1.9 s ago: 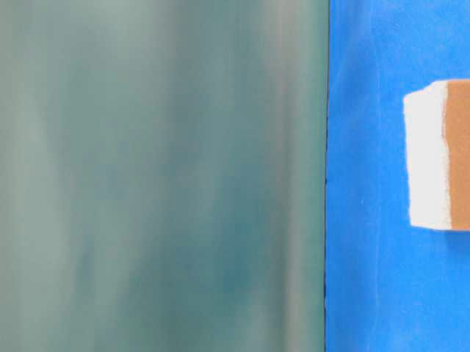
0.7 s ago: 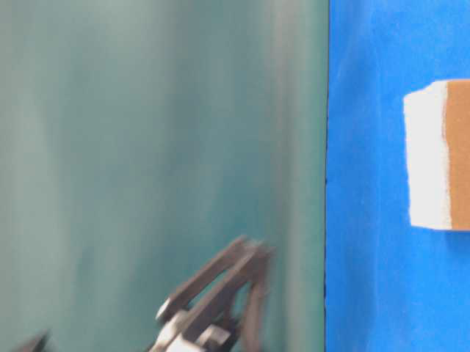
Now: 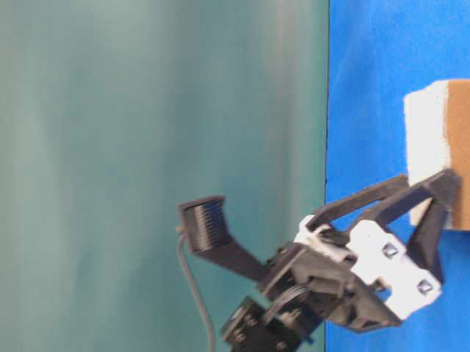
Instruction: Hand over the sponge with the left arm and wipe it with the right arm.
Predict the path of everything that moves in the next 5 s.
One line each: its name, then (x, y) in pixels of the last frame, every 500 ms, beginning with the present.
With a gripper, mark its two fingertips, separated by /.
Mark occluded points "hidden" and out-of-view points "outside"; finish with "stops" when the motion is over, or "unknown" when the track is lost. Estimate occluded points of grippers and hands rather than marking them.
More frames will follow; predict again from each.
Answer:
orange and white sponge: (442, 155) (443, 155) (419, 159) (271, 168) (252, 172) (255, 176) (263, 180) (276, 188) (278, 186) (279, 183) (274, 178)
left gripper: (456, 174)/(423, 177) (466, 172)/(443, 174) (444, 176)/(434, 177) (294, 187)/(285, 187) (275, 190)/(267, 190) (278, 193)/(270, 193) (280, 196)/(272, 196) (286, 200)/(277, 200) (267, 210)/(257, 208) (249, 220)/(236, 215) (189, 290)/(179, 285)
right gripper: outside outside outside outside outside (179, 89)/(170, 92) (259, 158)/(239, 157) (291, 175)/(275, 168) (288, 169)/(276, 164) (284, 163)/(276, 159) (281, 157)/(274, 153)

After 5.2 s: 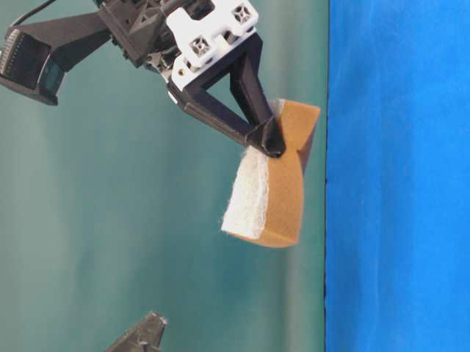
orange and white sponge: (272, 176) (372, 166) (454, 169) (398, 148) (401, 149) (446, 147) (442, 141) (395, 138) (422, 141) (467, 144) (415, 146)
right gripper: (280, 154)/(272, 150) (373, 145)/(364, 142) (460, 152)/(451, 148) (401, 134)/(394, 131) (409, 133)/(401, 131) (452, 128)/(448, 125) (443, 123)/(441, 121) (399, 124)/(392, 122) (424, 126)/(420, 123) (467, 127)/(467, 124) (417, 131)/(409, 129)

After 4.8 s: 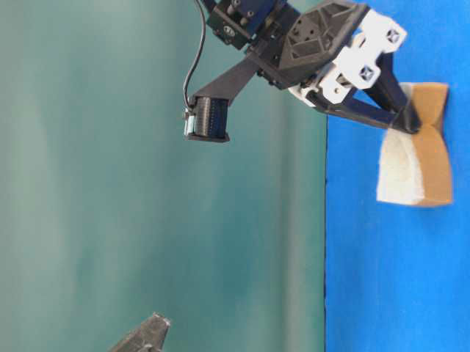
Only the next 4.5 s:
right gripper: (416, 131)/(408, 128) (418, 132)/(410, 129) (389, 129)/(380, 127) (318, 123)/(306, 122) (246, 117)/(233, 118) outside outside outside outside outside

